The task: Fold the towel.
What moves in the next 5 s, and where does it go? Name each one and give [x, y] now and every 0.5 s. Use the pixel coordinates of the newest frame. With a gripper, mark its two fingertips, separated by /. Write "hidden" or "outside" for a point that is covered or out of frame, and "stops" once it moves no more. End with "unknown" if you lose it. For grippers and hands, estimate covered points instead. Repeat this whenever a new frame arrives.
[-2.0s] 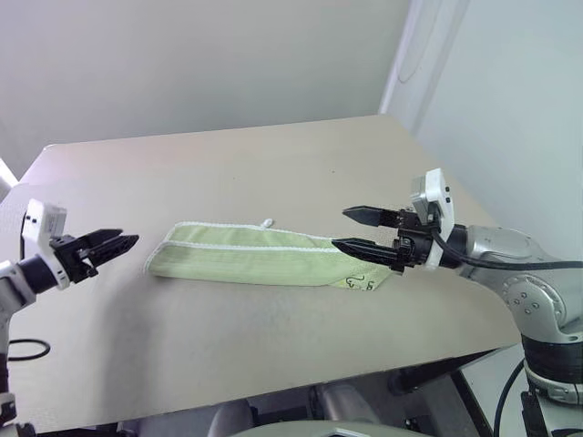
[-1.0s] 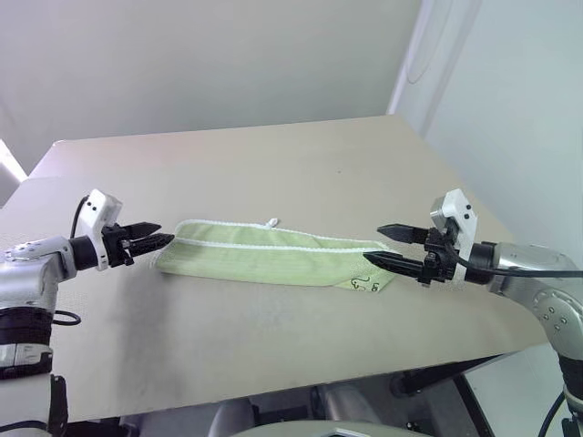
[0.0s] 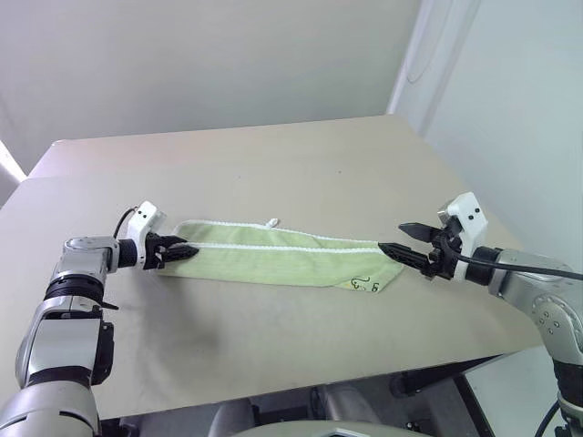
light green towel: [273, 256] [273, 256] [271, 256] [271, 258] [271, 258] [275, 255] [284, 148] [276, 193] [269, 238] [262, 278] [268, 274]
left gripper: [188, 240]/[200, 250] [193, 248]/[195, 250] [178, 244]/[179, 247] [181, 253]/[183, 256] [181, 252]/[183, 255] [184, 235]/[186, 238] [175, 108]/[176, 112] [156, 166]/[158, 170] [138, 224]/[140, 228] [133, 269]/[136, 272] [159, 251]/[161, 253]
right gripper: [398, 227]/[378, 244] [402, 226]/[381, 244] [400, 238]/[380, 257] [403, 239]/[383, 251] [388, 242]/[376, 252] [384, 230]/[382, 234] [414, 100]/[413, 103] [410, 171]/[408, 175] [405, 242]/[403, 247] [400, 297]/[398, 303] [393, 276]/[391, 281]

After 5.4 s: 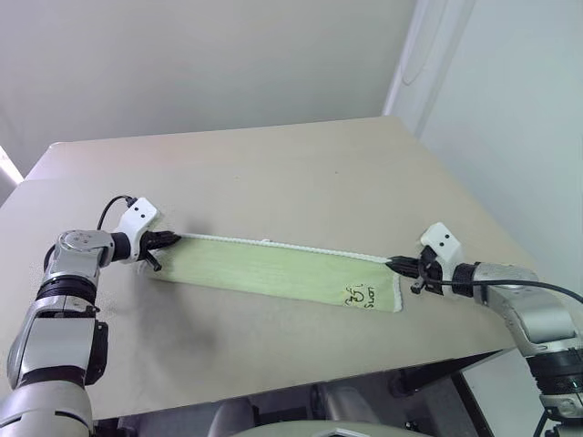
light green towel: [273, 271] [273, 271] [273, 271] [273, 272] [273, 272] [272, 272] [314, 273] [318, 276] [302, 276] [293, 277] [291, 278]
left gripper: [179, 236]/[181, 239] [167, 208]/[189, 222] [172, 218]/[193, 241] [184, 226]/[202, 252] [197, 230]/[214, 258] [210, 234]/[225, 264] [210, 230]/[225, 258] [208, 228]/[224, 255] stops
right gripper: [387, 259]/[385, 264] [408, 233]/[386, 248] [397, 259]/[396, 269] [386, 272]/[391, 280] [377, 278]/[382, 286] [369, 285]/[373, 291] [429, 279]/[432, 283] [416, 267]/[419, 271] [356, 272]/[358, 275] [317, 287]/[319, 290] [314, 285]/[293, 302]

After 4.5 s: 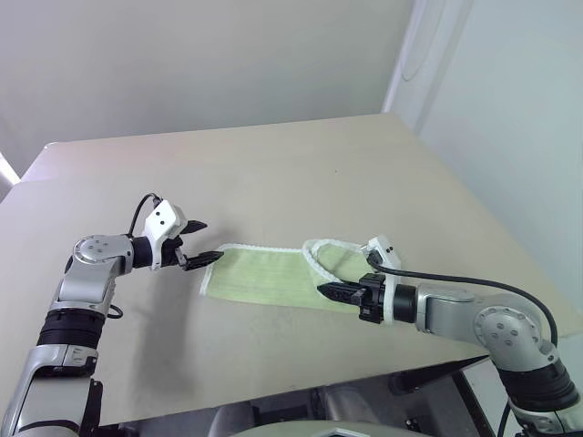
light green towel: [293, 277] [291, 278] [291, 278] [291, 278] [291, 278] [295, 278] [295, 278] [271, 276] [264, 273] [285, 275] [294, 279]
left gripper: [208, 225]/[224, 253] [207, 226]/[224, 253] [205, 226]/[222, 253] [176, 246]/[197, 263] [207, 266]/[213, 272] [225, 270]/[227, 273] [231, 276]/[233, 279] [207, 272]/[209, 274] [215, 248]/[217, 251] [273, 256]/[275, 258] [302, 276]/[303, 278]
right gripper: [317, 287]/[319, 290] [314, 285]/[293, 302] [331, 259]/[308, 279] [331, 258]/[308, 283] [335, 239]/[313, 263] [340, 234]/[317, 256] [344, 234]/[320, 255] [344, 239]/[321, 262] [345, 242]/[322, 267] [365, 245]/[339, 267] [379, 247]/[350, 268]

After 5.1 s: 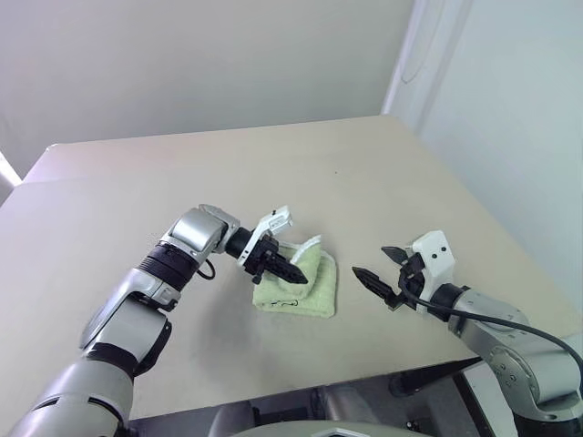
light green towel: [295, 280] [298, 280] [298, 280] [297, 281] [295, 282] [292, 283] [291, 283] [294, 282] [295, 281] [323, 262] [387, 222]
left gripper: [306, 280]/[308, 282] [312, 274]/[314, 294] [292, 217]/[298, 239] [272, 245]/[277, 280] [259, 238]/[264, 272] [246, 232]/[250, 265] [241, 247]/[245, 281] [242, 247]/[247, 281] [248, 243]/[251, 277] [248, 239]/[253, 272] [251, 231]/[257, 262]
right gripper: [381, 248]/[352, 268] [383, 248]/[353, 267] [374, 227]/[346, 246] [311, 249]/[291, 270] [308, 258]/[292, 288] [305, 267]/[294, 305] [297, 280]/[293, 324] [302, 285]/[299, 328] [310, 295]/[307, 303] [337, 270]/[334, 275] [398, 224]/[395, 229]

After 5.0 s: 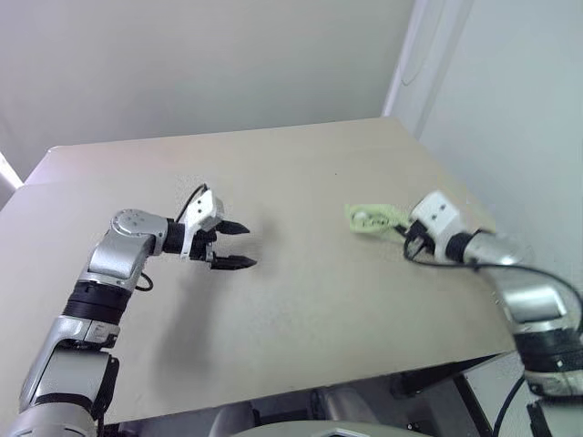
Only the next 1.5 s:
light green towel: [387, 222] [376, 248] [374, 250] [373, 253]
left gripper: [251, 231]/[257, 262] [244, 220]/[254, 249] stops
right gripper: [398, 224]/[395, 229] [383, 261]/[377, 267] [390, 204]/[363, 229] [375, 221]/[345, 237]

